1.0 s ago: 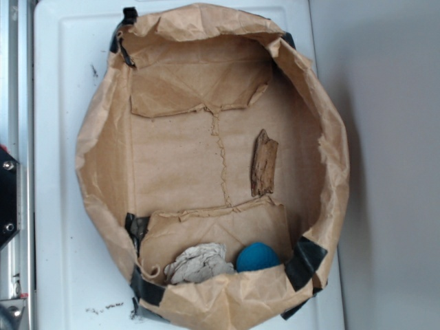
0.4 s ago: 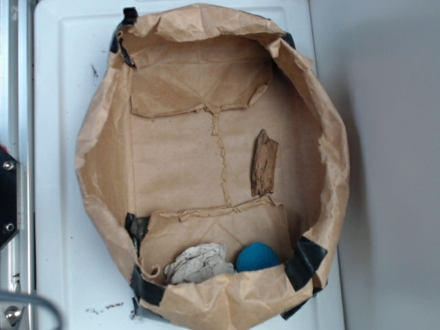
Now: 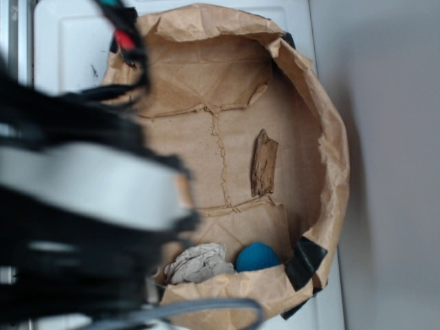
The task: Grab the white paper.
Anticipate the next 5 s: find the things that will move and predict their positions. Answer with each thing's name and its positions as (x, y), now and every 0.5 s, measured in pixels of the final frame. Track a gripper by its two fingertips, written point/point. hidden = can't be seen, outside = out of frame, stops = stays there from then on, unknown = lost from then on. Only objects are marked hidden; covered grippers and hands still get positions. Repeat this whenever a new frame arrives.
crumpled white paper: (199, 267) (199, 267) (199, 267) (200, 267) (202, 267) (207, 271) (208, 272) (206, 269) (204, 267) stops
black robot gripper: (103, 285)/(113, 192) (192, 282)/(203, 190) (210, 275)/(223, 186) (203, 247)/(227, 169) (183, 256)/(217, 180) (188, 280)/(221, 205) (189, 285)/(221, 210) (197, 277)/(223, 205) (204, 270)/(224, 196) (203, 281)/(223, 205) (205, 292)/(223, 221)

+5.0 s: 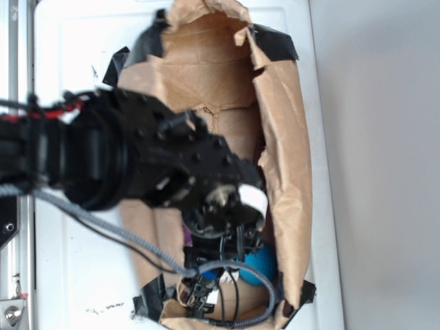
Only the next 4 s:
crumpled white paper: (207, 265) (202, 263) (197, 260) (198, 260) (198, 260) (198, 261) (198, 266) (198, 272) (192, 276)
blue ball: (258, 263) (257, 259) (252, 263) (250, 280) (250, 280) (249, 280) (249, 281) (248, 281) (244, 285)
black robot gripper: (205, 292)/(223, 221) (202, 289)/(215, 230) (192, 280)/(205, 230) (207, 215)/(210, 187) (210, 183)/(209, 158) (207, 219)/(211, 167) (202, 251)/(210, 197) (198, 283)/(209, 226) (190, 300)/(202, 247)

